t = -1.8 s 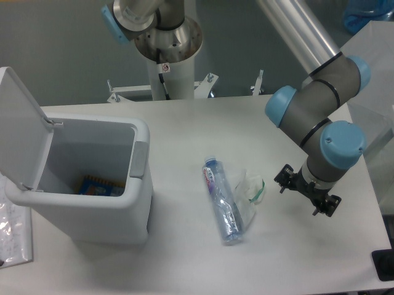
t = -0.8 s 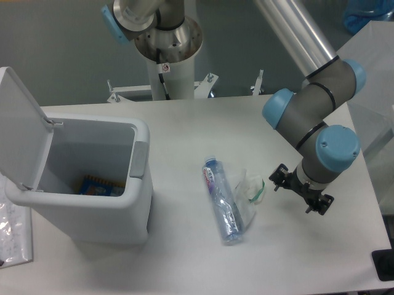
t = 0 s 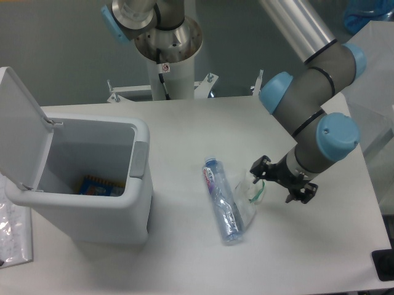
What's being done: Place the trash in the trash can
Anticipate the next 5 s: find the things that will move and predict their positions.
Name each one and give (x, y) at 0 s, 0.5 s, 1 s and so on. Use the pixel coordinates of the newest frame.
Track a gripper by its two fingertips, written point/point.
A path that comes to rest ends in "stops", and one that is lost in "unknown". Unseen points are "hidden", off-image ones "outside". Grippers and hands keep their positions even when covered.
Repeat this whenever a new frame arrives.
white and green plastic wrapper: (249, 198) (249, 198) (248, 200) (258, 208) (258, 213) (239, 209) (187, 186) (136, 162) (107, 167) (106, 183) (108, 188)
gripper: (289, 200)/(258, 182) (255, 200)/(227, 182) (245, 199)/(232, 191) (249, 198)/(249, 198) (258, 204)/(258, 204) (226, 195)/(226, 195) (189, 170)/(189, 170) (117, 139)/(117, 139) (82, 128)/(75, 123) (94, 138)/(58, 107) (211, 166)/(167, 144)

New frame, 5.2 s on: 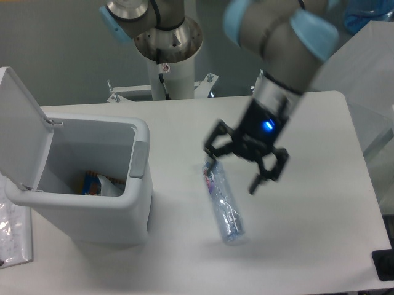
clear plastic bottle: (222, 201) (222, 201) (222, 201) (222, 201) (222, 201) (223, 201) (226, 198) (228, 196) (228, 196) (233, 204) (232, 202)
gripper: (254, 192)/(215, 176) (275, 218)/(241, 210) (265, 227)/(231, 222) (253, 229)/(221, 224) (250, 230)/(218, 225) (253, 234)/(221, 230) (247, 236)/(224, 233) (245, 236)/(227, 233) (246, 235)/(228, 233) (255, 247)/(234, 242) (259, 243)/(232, 233)

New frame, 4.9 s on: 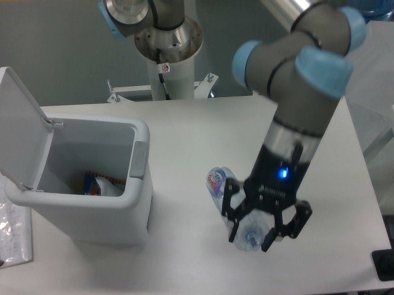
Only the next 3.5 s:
clear plastic bottle: (237, 208) (215, 180) (159, 141) (91, 140) (102, 174) (87, 170) (88, 166) (88, 166)
gripper: (259, 249)/(234, 241) (232, 209)/(202, 194) (167, 160)/(137, 139) (85, 160)/(61, 137) (80, 180)/(52, 145) (123, 181)/(86, 143) (275, 209)/(230, 187) (337, 222)/(293, 207)

